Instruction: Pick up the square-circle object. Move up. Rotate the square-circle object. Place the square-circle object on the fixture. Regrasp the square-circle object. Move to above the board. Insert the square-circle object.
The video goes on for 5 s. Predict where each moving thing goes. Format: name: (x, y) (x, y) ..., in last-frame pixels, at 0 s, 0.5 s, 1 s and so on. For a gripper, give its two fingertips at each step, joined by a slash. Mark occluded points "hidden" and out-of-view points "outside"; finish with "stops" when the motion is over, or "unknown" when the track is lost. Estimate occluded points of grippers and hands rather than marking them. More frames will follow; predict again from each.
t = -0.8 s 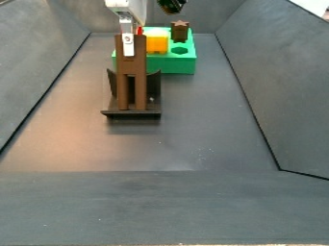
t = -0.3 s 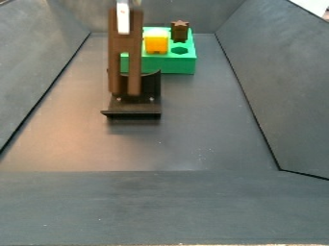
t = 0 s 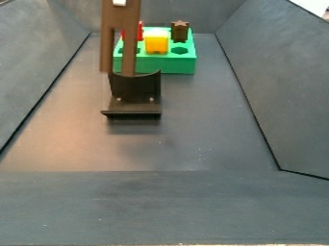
brown two-pronged square-circle object: (120, 26) (113, 8) (134, 4) (170, 1) hidden hidden hidden hidden hidden hidden (180, 4)
gripper: (122, 5)/outside outside outside outside outside outside outside outside outside outside outside

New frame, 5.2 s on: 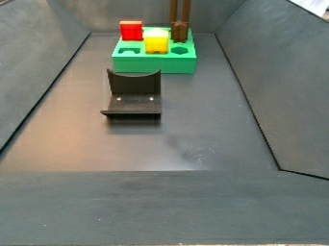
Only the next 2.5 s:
brown two-pronged square-circle object: (180, 5) (180, 8) (182, 10) (182, 11) (178, 14) (174, 19)
gripper: outside outside outside outside outside/(176, 1) (171, 9)/(172, 12)

